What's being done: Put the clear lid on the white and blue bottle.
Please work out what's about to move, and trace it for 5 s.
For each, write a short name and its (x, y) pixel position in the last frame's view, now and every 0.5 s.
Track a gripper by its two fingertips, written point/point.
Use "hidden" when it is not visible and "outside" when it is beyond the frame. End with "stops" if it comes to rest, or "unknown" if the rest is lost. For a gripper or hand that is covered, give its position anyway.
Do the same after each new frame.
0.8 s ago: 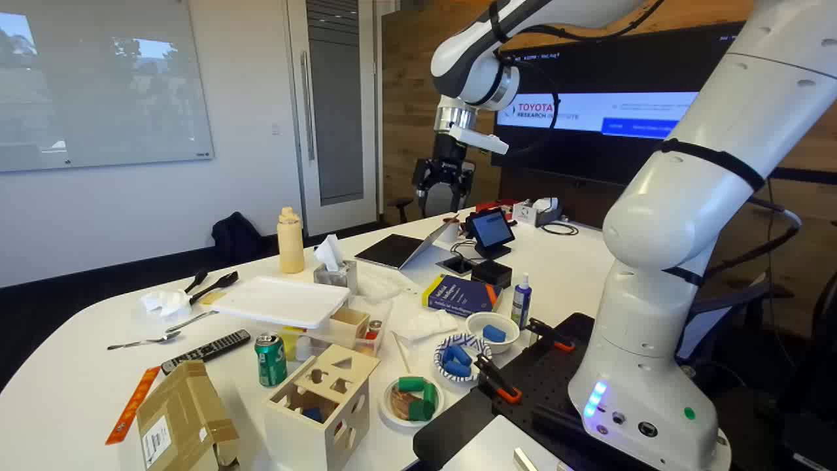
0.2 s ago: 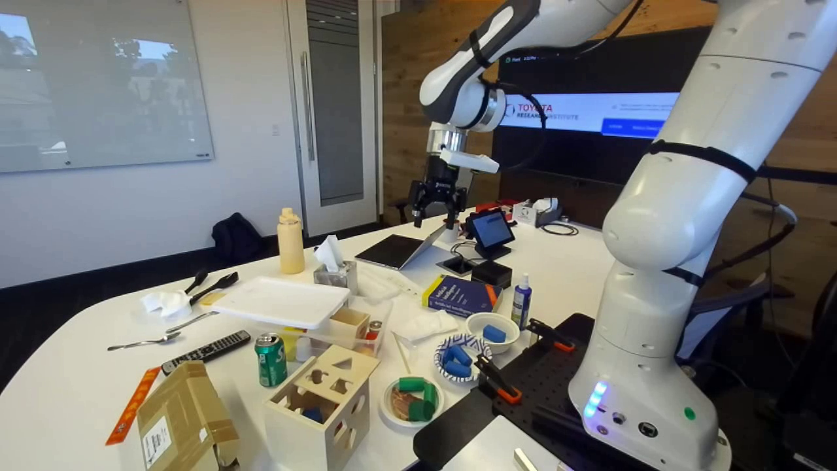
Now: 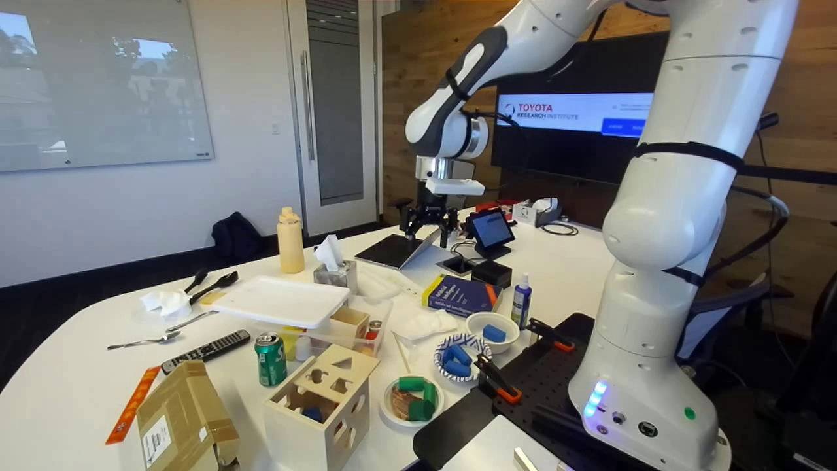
clear plastic lid: (412, 345) (412, 345) (412, 345) (412, 345) (412, 345) (412, 347) (413, 335) (422, 306) (460, 258) (511, 258) (530, 275)
gripper: (441, 248)/(412, 250) (432, 289)/(403, 296) (429, 315)/(401, 323) (431, 332)/(403, 340) (427, 339)/(401, 347) (419, 348)/(406, 352) (412, 349)/(405, 350) (422, 306)/(414, 306) (463, 254)/(455, 254) (515, 256)/(506, 256) (534, 272)/(525, 272)

